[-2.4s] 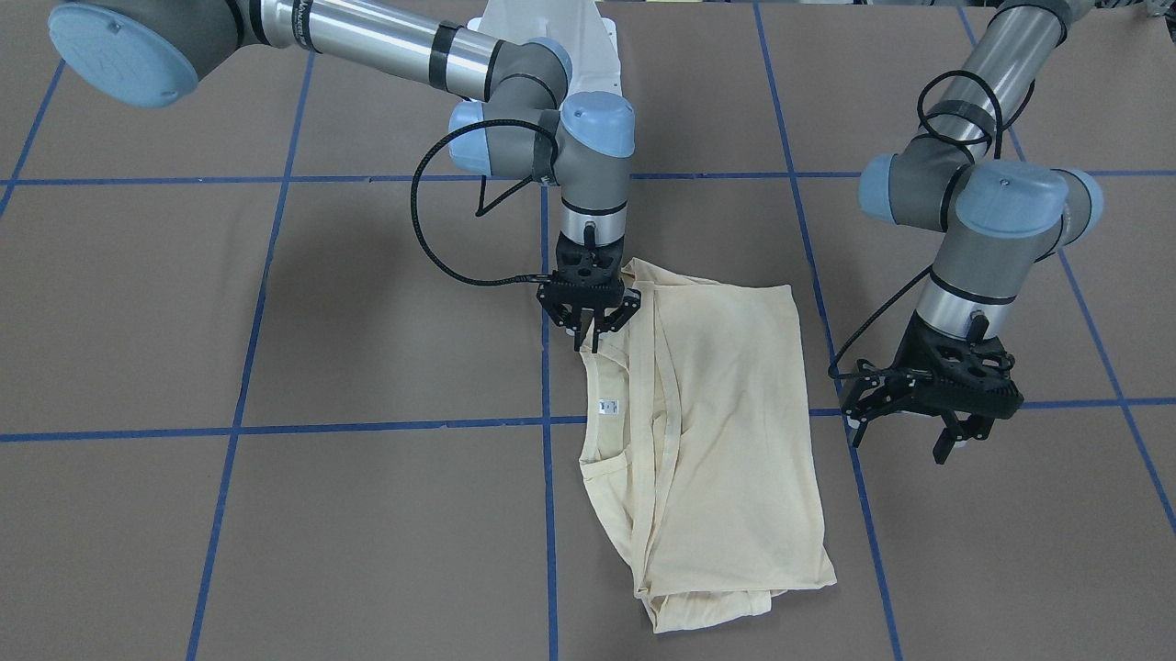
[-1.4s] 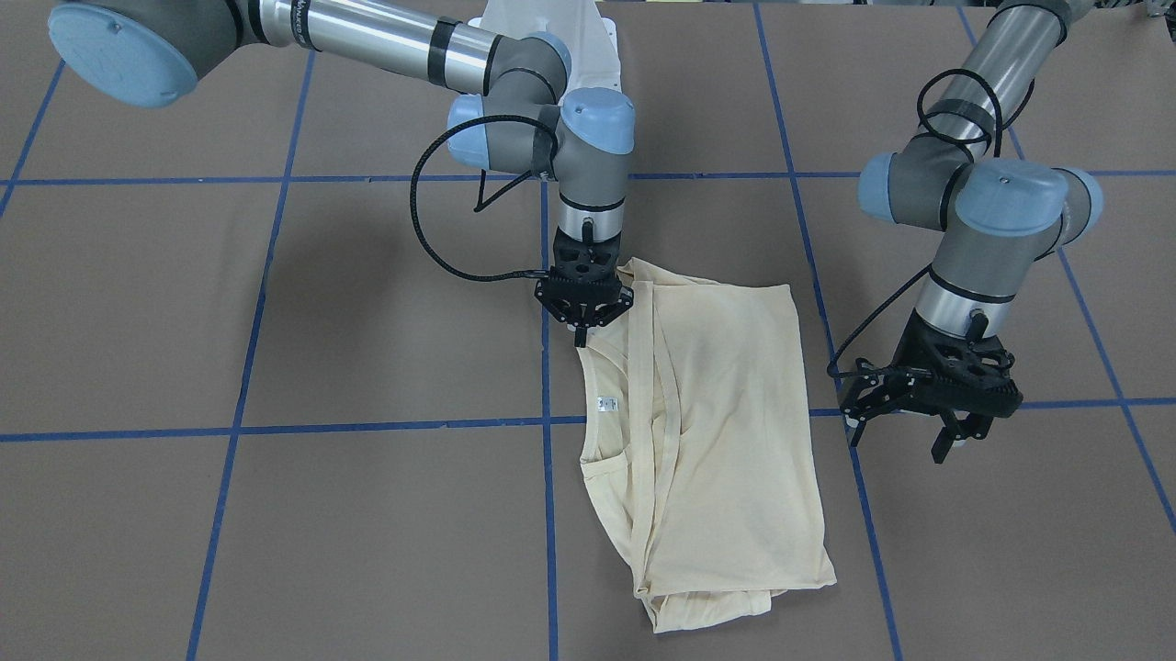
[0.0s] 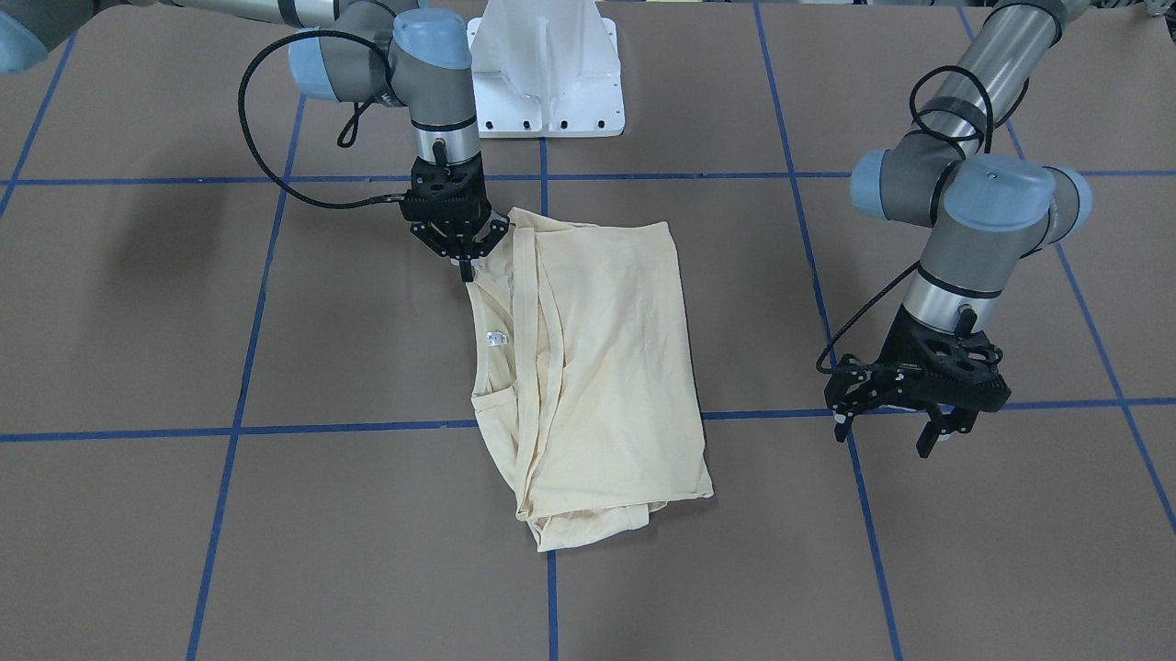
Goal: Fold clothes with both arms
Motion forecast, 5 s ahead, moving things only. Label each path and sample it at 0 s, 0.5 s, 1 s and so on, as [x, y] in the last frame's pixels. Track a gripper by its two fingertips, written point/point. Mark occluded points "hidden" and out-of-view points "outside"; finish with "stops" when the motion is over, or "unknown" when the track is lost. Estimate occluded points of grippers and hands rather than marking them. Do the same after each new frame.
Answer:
robot's left gripper: [917, 453]/[841, 438] [913, 452]/[837, 436] [909, 451]/[834, 435] [908, 450]/[833, 435] [910, 451]/[834, 435] [910, 451]/[835, 436] [911, 451]/[835, 436] [910, 451]/[835, 436] [910, 451]/[835, 436] [909, 450]/[834, 435] [883, 431]/[810, 416]
robot's right gripper: [469, 280]/[469, 280] [496, 290]/[469, 290] [574, 323]/[509, 318] [578, 330]/[515, 323] [576, 333]/[515, 327] [566, 332]/[507, 329] [557, 333]/[501, 332] [532, 340]/[498, 340] [473, 334]/[444, 335] [435, 334]/[403, 335] [476, 295]/[415, 300]

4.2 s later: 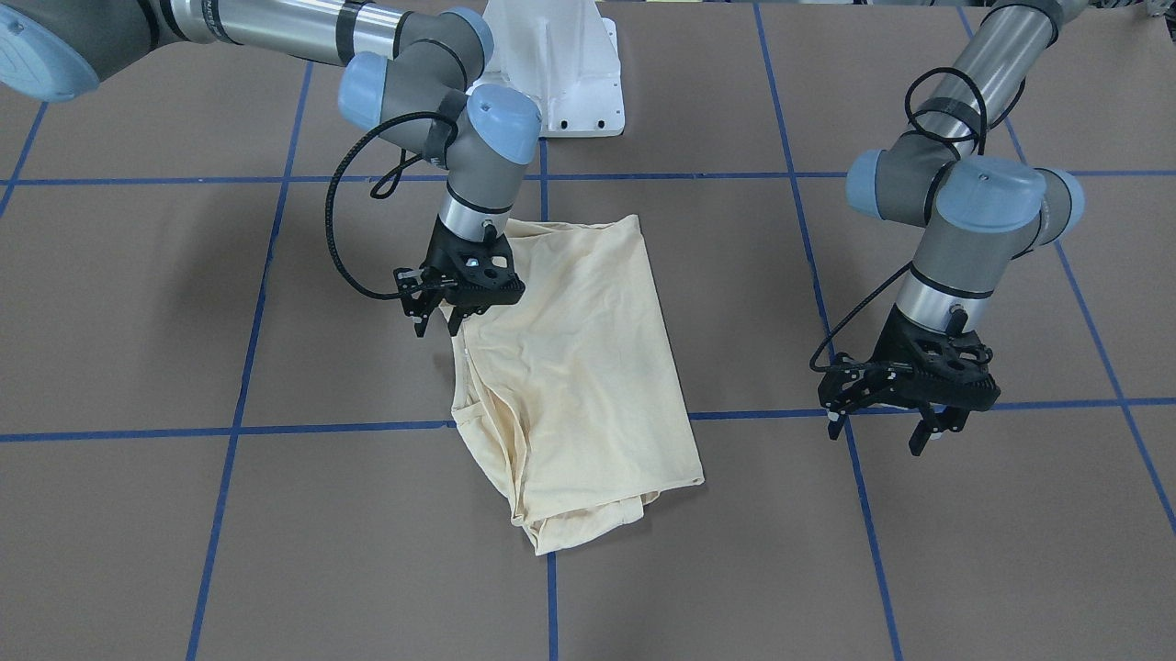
robot's left gripper: [910, 451]/[835, 436] [907, 449]/[832, 434] [851, 397]/[781, 382] [743, 282]/[679, 274] [667, 220]/[611, 217] [653, 222]/[614, 223] [650, 228]/[620, 229] [643, 234]/[618, 235] [629, 232]/[625, 232] stops
robot's right gripper: [451, 332]/[421, 333] [448, 327]/[414, 330] [472, 264]/[400, 271] [444, 240]/[374, 251] [424, 254]/[356, 262] [425, 254]/[357, 262] [426, 253]/[358, 262] [428, 252]/[360, 261] [436, 251]/[369, 258] [454, 252]/[398, 249] [467, 265]/[424, 260]

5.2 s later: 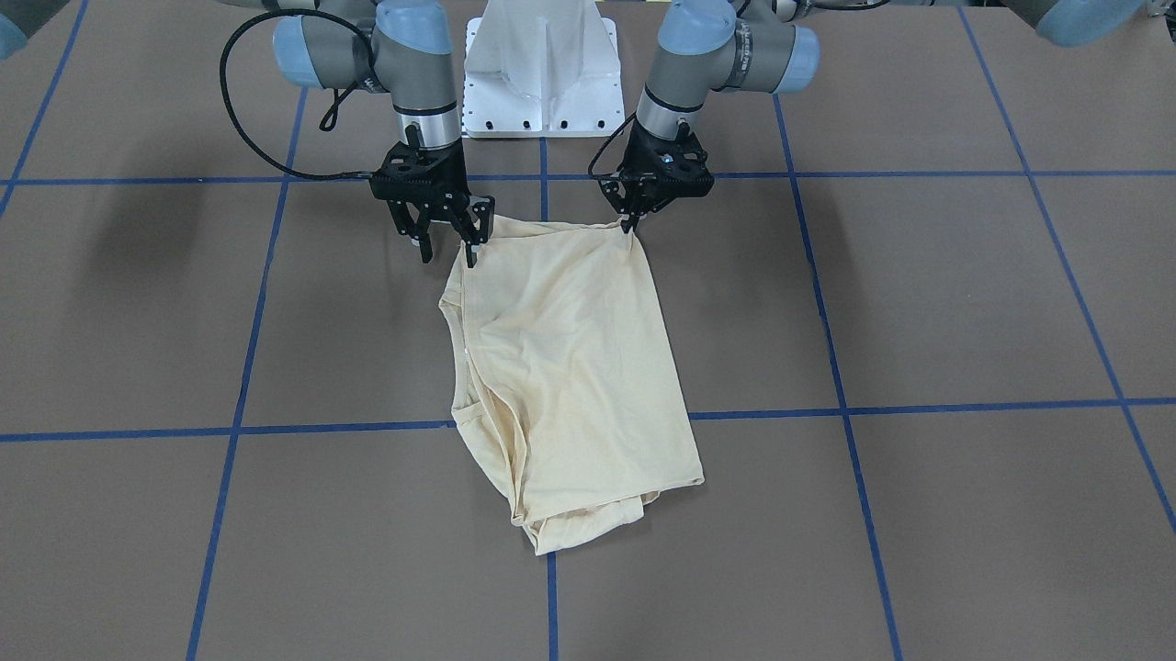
cream shirt: [568, 373] [568, 373] [568, 373] [568, 373] [562, 345] [551, 285] [540, 229] [543, 260] [546, 287] stops
robot's left gripper: [627, 231]/[627, 231] [628, 231]/[627, 231] [628, 231]/[627, 231] [627, 230]/[627, 230] [612, 201]/[611, 201] [602, 86]/[601, 86] [614, 121]/[613, 121] [643, 205]/[642, 205] [645, 268]/[645, 268] [652, 306]/[650, 306] [706, 327]/[656, 322]
robot's right gripper: [472, 266]/[429, 261] [474, 267]/[445, 263] [470, 261]/[466, 260] [472, 255]/[471, 255] [470, 227]/[469, 227] [459, 104]/[459, 104] [457, 156]/[456, 156] [464, 246]/[463, 246] [465, 281]/[464, 281] [477, 310]/[475, 310] [495, 304]/[447, 302]

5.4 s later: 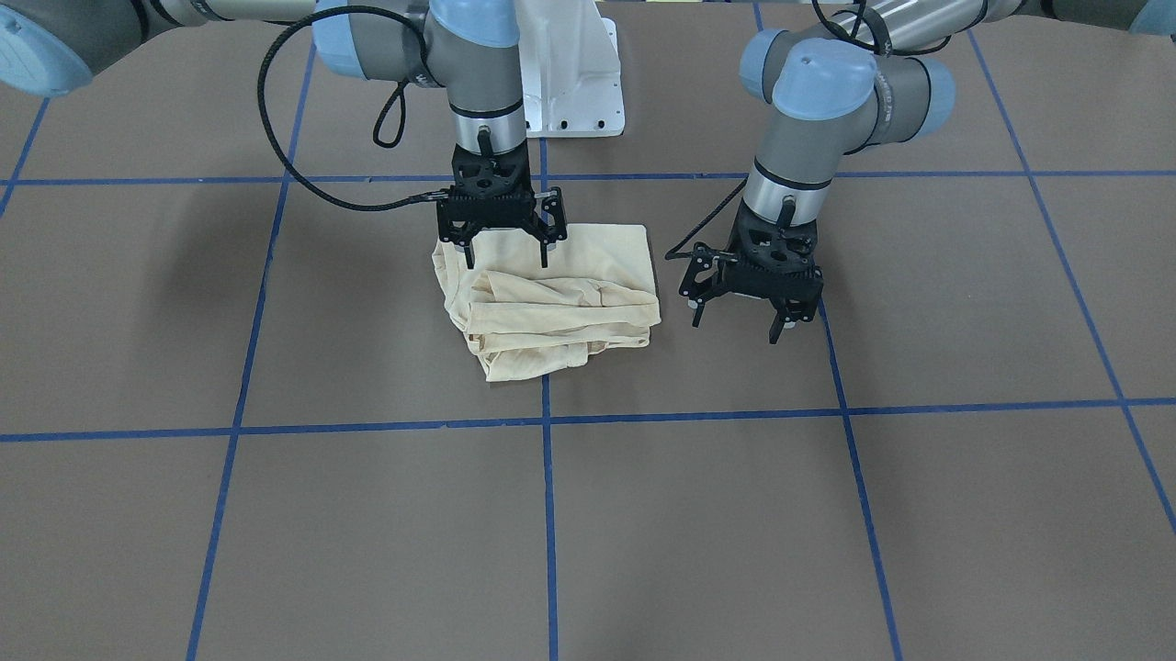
robot's left gripper: [769, 340]/[699, 324] [776, 341]/[705, 325] [776, 341]/[705, 325] [776, 341]/[706, 325] [774, 340]/[704, 325] [773, 335]/[702, 320] [826, 266]/[752, 248] [974, 233]/[889, 215] [1080, 231]/[992, 222] outside/[1174, 216] outside
robot's right gripper: [543, 265]/[476, 266] [569, 269]/[507, 269] [566, 277]/[506, 278] [547, 307]/[487, 308] [523, 397]/[462, 400] [554, 402]/[480, 408] [427, 343]/[340, 351] [128, 315]/[24, 335] outside outside outside

